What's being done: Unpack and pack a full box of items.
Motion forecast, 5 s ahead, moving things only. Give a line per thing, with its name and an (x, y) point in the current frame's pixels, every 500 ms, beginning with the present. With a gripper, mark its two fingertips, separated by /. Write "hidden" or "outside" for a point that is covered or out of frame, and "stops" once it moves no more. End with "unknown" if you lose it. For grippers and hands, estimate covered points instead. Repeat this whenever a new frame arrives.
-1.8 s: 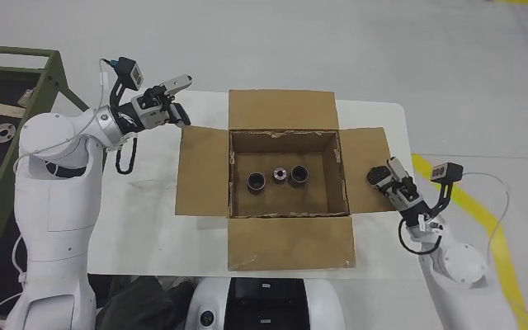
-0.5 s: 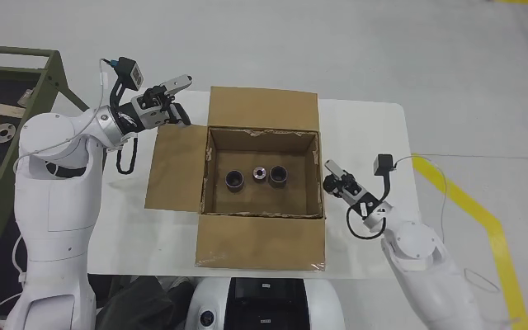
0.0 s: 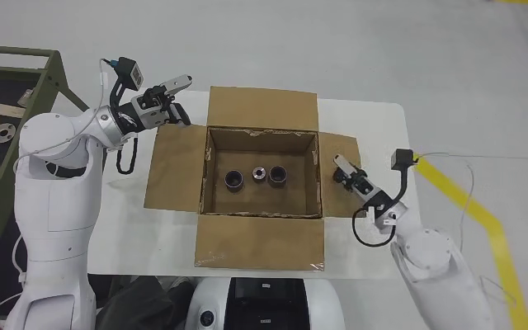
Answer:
robot's left gripper: (193, 112)/(188, 77) (193, 112)/(188, 77) (174, 105)/(162, 66) (164, 101)/(149, 61) stops
robot's right gripper: (336, 157)/(338, 168) (293, 172)/(311, 168) (265, 182)/(295, 170) (265, 182)/(295, 170) (259, 183)/(297, 162) (258, 182)/(298, 152) (265, 187)/(299, 154) (262, 195)/(291, 162) (262, 193)/(289, 164) (264, 188)/(285, 168) (265, 186)/(279, 171)

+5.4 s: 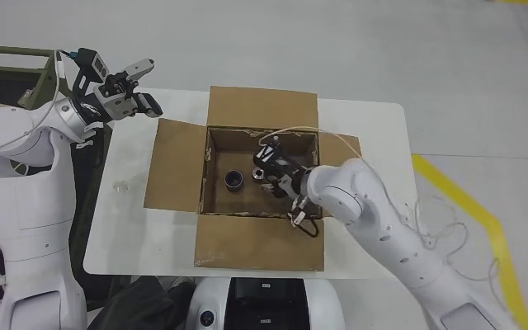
large hollow metal cylinder: (274, 177) (286, 175) (307, 171) (307, 171) (335, 158) (381, 150) (394, 153) (394, 158) (394, 163) (394, 168) (393, 169)
robot's right gripper: (262, 186)/(277, 170) (271, 184)/(288, 167) (293, 181)/(311, 164) (293, 181)/(311, 164) (316, 164)/(336, 150) (367, 151)/(387, 144) (383, 150)/(402, 148) (382, 164)/(400, 163) (387, 164)/(404, 165) (382, 165)/(401, 167) (384, 160)/(425, 162)

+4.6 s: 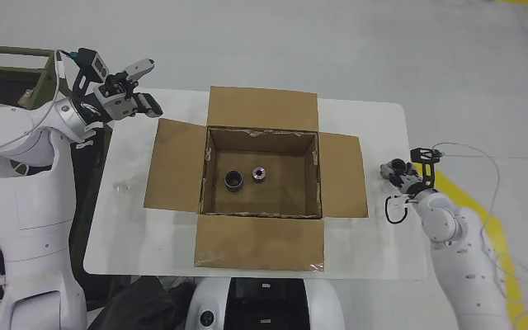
robot's right gripper: (379, 165)/(405, 167) (388, 157)/(430, 159) (374, 155)/(423, 143) (329, 167)/(375, 134) (286, 189)/(320, 145) (277, 193)/(309, 148) (268, 195)/(293, 146) (252, 194)/(270, 147) (252, 195)/(269, 151) (251, 193)/(266, 154) (251, 190)/(263, 158)

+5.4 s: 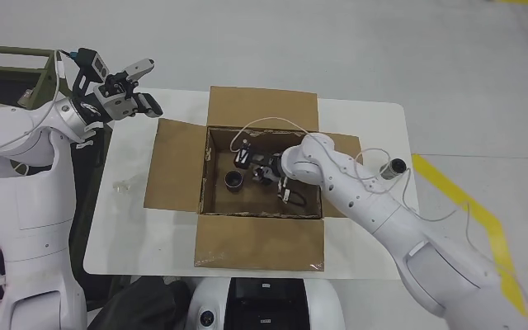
small silver metal socket: (259, 174) (257, 172) (262, 172) (279, 169) (296, 166) (304, 166) (309, 165) (336, 159) (373, 166) (388, 177) (391, 186)
robot's right gripper: (254, 177)/(257, 168) (252, 174)/(256, 165) (257, 177)/(261, 167) (264, 169)/(270, 159) (292, 169)/(300, 159) (298, 170)/(306, 160) (298, 170)/(306, 160) (329, 161)/(339, 153) (368, 166)/(377, 161) (382, 179)/(392, 175) (384, 185)/(393, 184)

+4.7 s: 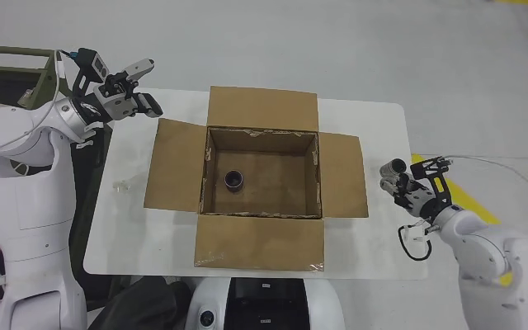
robot's right gripper: (384, 182)/(393, 179) (384, 186)/(393, 185) (385, 185)/(394, 185) (385, 186)/(394, 185) (385, 187)/(394, 186) (378, 186)/(404, 185) (389, 177)/(420, 175) (373, 171)/(411, 158) (321, 178)/(356, 150) (267, 192)/(290, 158) (257, 200)/(287, 154)

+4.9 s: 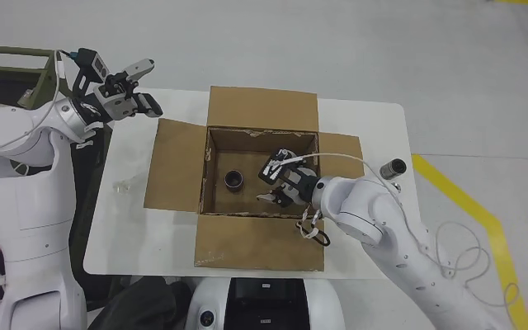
large hollow metal cylinder: (234, 181) (234, 181) (234, 181) (234, 181) (234, 181) (234, 179) (235, 175) (235, 172) (245, 169) (255, 168) (266, 168)
robot's right gripper: (257, 200)/(287, 154) (257, 200)/(287, 153) (247, 196)/(266, 147) (238, 197)/(252, 150) (234, 198)/(245, 153) (229, 196)/(238, 159) (229, 182)/(232, 166) (232, 179)/(237, 163) (242, 179)/(248, 161) (260, 178)/(268, 160) (266, 180)/(275, 161)

